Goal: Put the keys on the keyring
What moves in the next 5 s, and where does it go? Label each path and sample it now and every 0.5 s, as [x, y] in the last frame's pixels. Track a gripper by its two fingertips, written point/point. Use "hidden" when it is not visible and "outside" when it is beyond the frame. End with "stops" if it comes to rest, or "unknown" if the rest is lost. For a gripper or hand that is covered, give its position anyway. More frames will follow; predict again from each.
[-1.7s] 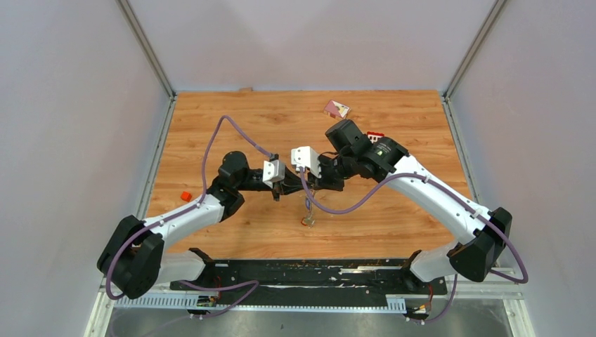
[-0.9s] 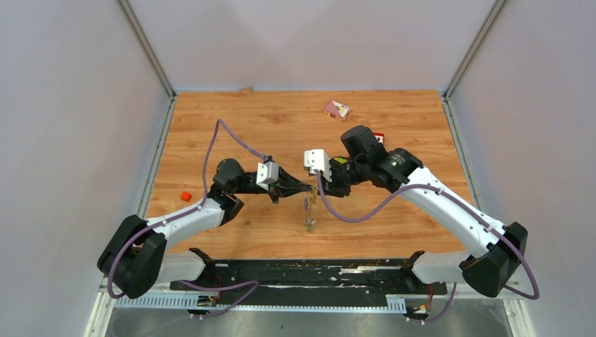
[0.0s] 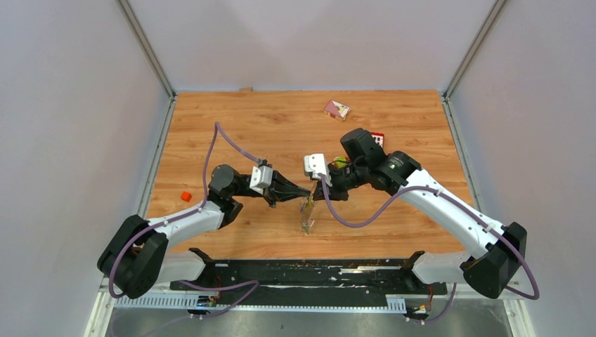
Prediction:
key with red tag: [306, 227] [306, 229] [305, 228] [304, 224] [315, 215] [318, 218] [306, 224] [309, 224] [307, 227] [307, 225] [305, 221]

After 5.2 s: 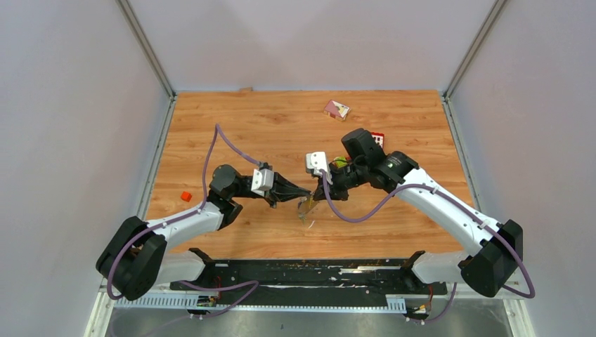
large metal keyring: [309, 204] [310, 206] [309, 207] [313, 200] [322, 196] [336, 196] [343, 194] stops
key with red tag: [304, 218] [305, 222] [309, 227] [310, 222] [312, 220] [316, 219] [319, 218] stops
robot's left gripper: [311, 193]/[311, 193] [310, 197]/[310, 197] [309, 196]/[309, 196] [310, 188]/[310, 193] [306, 173]/[309, 198] [302, 171]/[307, 196] [300, 172]/[304, 197] [299, 172]/[304, 197] [297, 169]/[302, 195] [278, 151]/[292, 174] [228, 128]/[253, 139]
robot's right gripper: [314, 198]/[314, 197] [314, 199]/[314, 198] [317, 201]/[317, 200] [321, 194]/[321, 193] [335, 189]/[335, 189] [361, 184]/[362, 184] [371, 189]/[372, 188] [376, 186]/[377, 183] [376, 184]/[379, 177] [375, 174]/[395, 156] [374, 151]/[400, 138]

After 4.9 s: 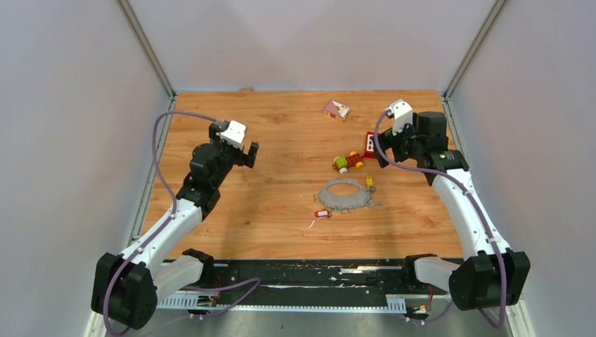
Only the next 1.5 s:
robot's left gripper: [232, 131]/[257, 142] [218, 124]/[244, 134] [225, 141]/[250, 152] [222, 138]/[248, 148]
robot's right gripper: [374, 153]/[399, 139] [379, 144]/[407, 133] [385, 145]/[415, 133] [384, 145]/[415, 133]

